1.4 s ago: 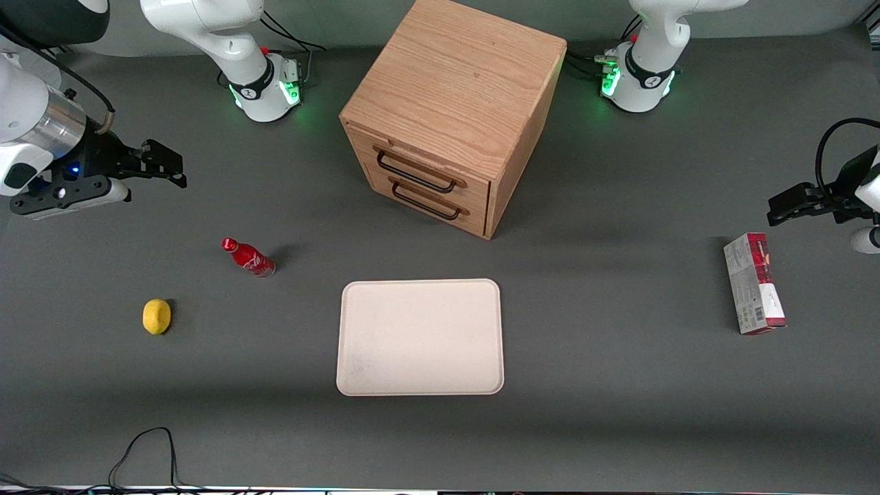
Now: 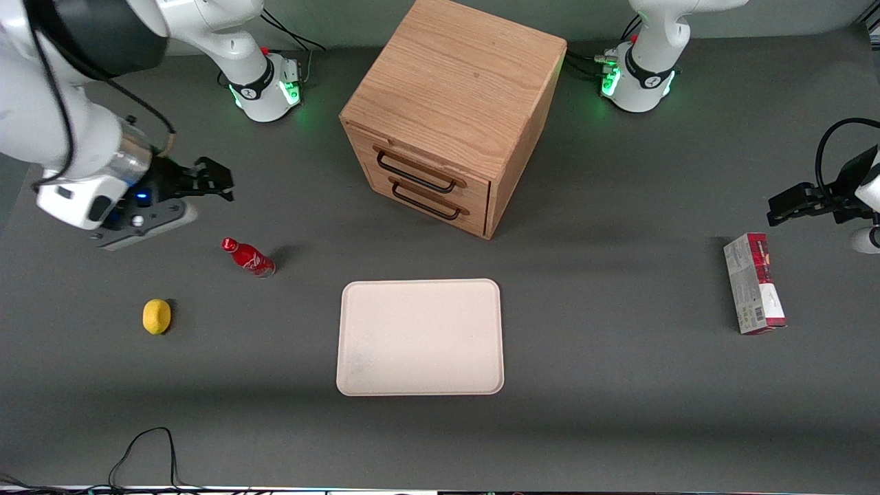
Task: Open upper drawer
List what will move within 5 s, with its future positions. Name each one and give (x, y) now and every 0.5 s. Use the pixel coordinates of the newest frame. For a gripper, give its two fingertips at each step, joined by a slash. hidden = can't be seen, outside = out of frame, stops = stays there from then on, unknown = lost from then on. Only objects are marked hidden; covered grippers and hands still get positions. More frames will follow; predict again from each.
gripper: (180, 215)/(230, 197) (256, 218)/(300, 193) (308, 227)/(350, 198) (340, 221)/(378, 189) (379, 216)/(406, 177) (393, 216)/(416, 177) (397, 213)/(418, 175) (398, 215)/(418, 177) (397, 215)/(417, 177) (397, 218)/(417, 181) (388, 228)/(409, 191)

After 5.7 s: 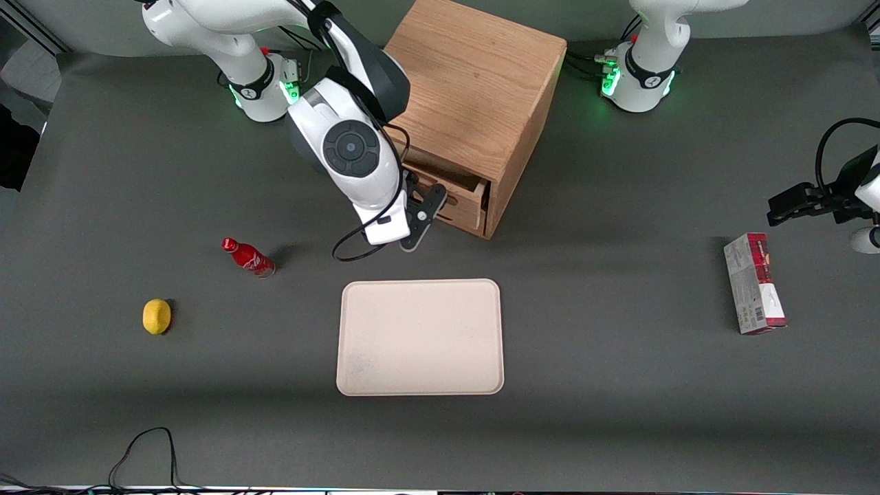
upper wooden drawer: (437, 128) (432, 139) (426, 150) (421, 161) (417, 169) (414, 175) (410, 183) (404, 194) (400, 203) (395, 212) (392, 218)
gripper: (385, 235)/(408, 198) (376, 243)/(399, 206) (369, 252)/(393, 216) (366, 264)/(391, 228) (362, 272)/(387, 236) (357, 277)/(382, 240) (350, 286)/(376, 249) (342, 295)/(368, 259) (336, 305)/(363, 269) (327, 315)/(356, 279) (324, 322)/(353, 287)

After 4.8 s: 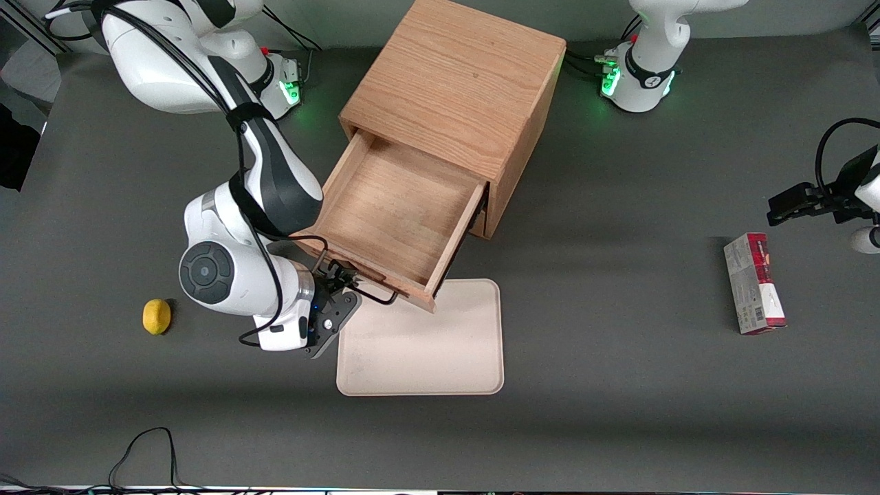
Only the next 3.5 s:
gripper: (325, 320)/(353, 285) (325, 323)/(354, 287) (323, 318)/(352, 281) (285, 295)/(317, 256) (200, 234)/(239, 198) (145, 210)/(192, 190) (123, 209)/(174, 195) (114, 202)/(166, 189)

